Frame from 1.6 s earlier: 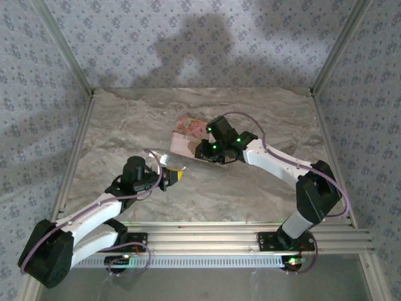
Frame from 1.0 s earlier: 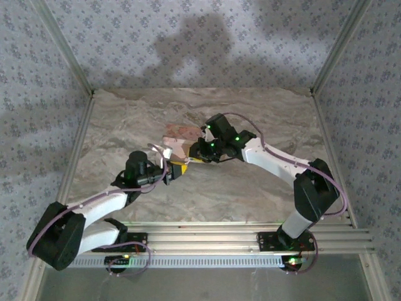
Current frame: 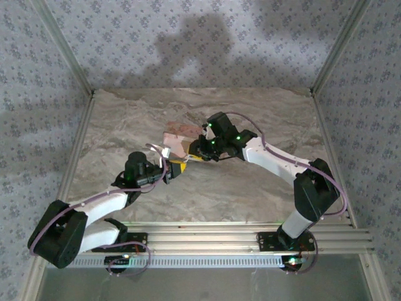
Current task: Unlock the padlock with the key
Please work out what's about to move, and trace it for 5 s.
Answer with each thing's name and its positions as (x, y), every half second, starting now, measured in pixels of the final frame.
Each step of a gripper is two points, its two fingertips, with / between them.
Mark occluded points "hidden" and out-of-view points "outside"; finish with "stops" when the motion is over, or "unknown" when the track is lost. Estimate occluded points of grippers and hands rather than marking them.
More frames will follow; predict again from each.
small blue padlock: (190, 155) (190, 155) (190, 154) (190, 154) (189, 155) (189, 156) (186, 165) (185, 169) stops
small silver key: (186, 159) (186, 159) (186, 158) (186, 157) (186, 157) (187, 159) (185, 171) (183, 176) stops
robot's left gripper: (184, 164)/(185, 165) (184, 164)/(185, 164) (185, 163)/(185, 163) (184, 161)/(185, 161) (185, 161)/(185, 161) (187, 161)/(187, 161) (185, 178)/(185, 178) stops
robot's right gripper: (189, 153)/(191, 155) (189, 153)/(191, 155) (188, 153)/(191, 155) (188, 152)/(190, 154) (187, 152)/(190, 154) (187, 155)/(190, 156) (185, 171)/(188, 172) (185, 171)/(187, 172) (180, 170)/(189, 173) (183, 174)/(193, 178) (182, 171)/(190, 174)

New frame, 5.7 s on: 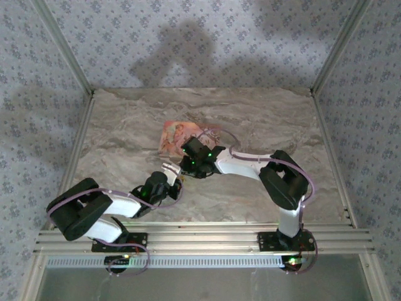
pink illustrated box: (189, 142) (189, 142) (189, 142) (189, 142) (189, 141) (193, 142) (194, 142) (195, 140) (197, 137) (198, 134) (199, 133)
small blue padlock: (182, 169) (182, 169) (183, 169) (183, 169) (184, 170) (192, 170) (196, 169) (197, 167) (198, 164) (199, 161) (204, 157)
small silver key: (182, 177) (181, 177) (182, 176) (182, 176) (183, 177) (191, 178) (193, 177) (193, 175) (194, 171) (196, 167) (202, 163)
robot's left gripper: (182, 178)/(182, 178) (181, 178)/(181, 178) (183, 179)/(183, 179) (183, 179)/(183, 179) (184, 178)/(184, 178) (172, 172)/(180, 176) (163, 176)/(171, 179) (162, 179)/(171, 182) stops
robot's right gripper: (182, 171)/(187, 173) (185, 172)/(185, 172) (184, 173)/(190, 174) (184, 173)/(190, 175) (188, 174)/(188, 174) (197, 175)/(197, 175) (196, 173)/(196, 173) (191, 171)/(191, 171) (195, 166)/(195, 166) (199, 161)/(199, 161) (206, 156)/(206, 156)

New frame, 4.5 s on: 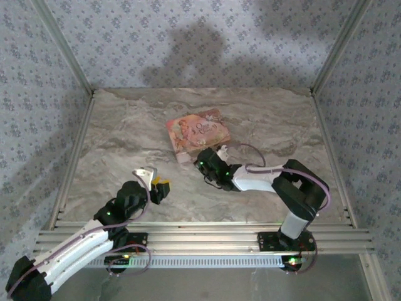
pink illustrated box: (198, 134) (199, 133) (200, 131) (200, 130) (203, 131) stops
small blue padlock: (199, 161) (204, 157) (209, 153) (211, 148) (217, 149) (221, 147) (223, 143) (214, 153) (198, 172) (184, 187) (183, 186)
small silver key: (196, 167) (202, 163) (208, 159) (212, 155) (218, 156) (222, 155) hidden hidden hidden (184, 195) (185, 194)
robot's left gripper: (160, 178)/(169, 181) (159, 177)/(168, 181) (159, 178)/(168, 181) (158, 178)/(168, 182) (158, 176)/(168, 180) (158, 177)/(168, 180) (157, 177)/(168, 180) (151, 171)/(170, 177) (144, 157)/(166, 160) (139, 167)/(160, 167) (135, 171)/(156, 170)
robot's right gripper: (199, 161)/(199, 161) (206, 156)/(206, 156) (211, 153)/(211, 153) (208, 150)/(208, 150) (214, 153)/(214, 153) (218, 150)/(218, 150) (220, 144)/(220, 144) (230, 137)/(230, 137) (211, 161)/(211, 161) (184, 190)/(184, 190) (184, 185)/(198, 183)

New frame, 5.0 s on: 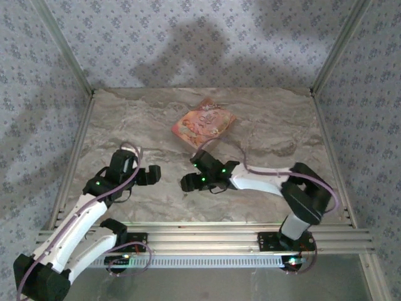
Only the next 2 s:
robot's left gripper: (135, 171)/(156, 170) (128, 149)/(151, 152) (111, 147)/(133, 145) (114, 147)/(135, 145) (115, 145)/(135, 144)
robot's right gripper: (184, 186)/(197, 184) (245, 147)/(268, 152) (282, 151)/(303, 161) (274, 146)/(296, 150) (269, 141)/(291, 144)

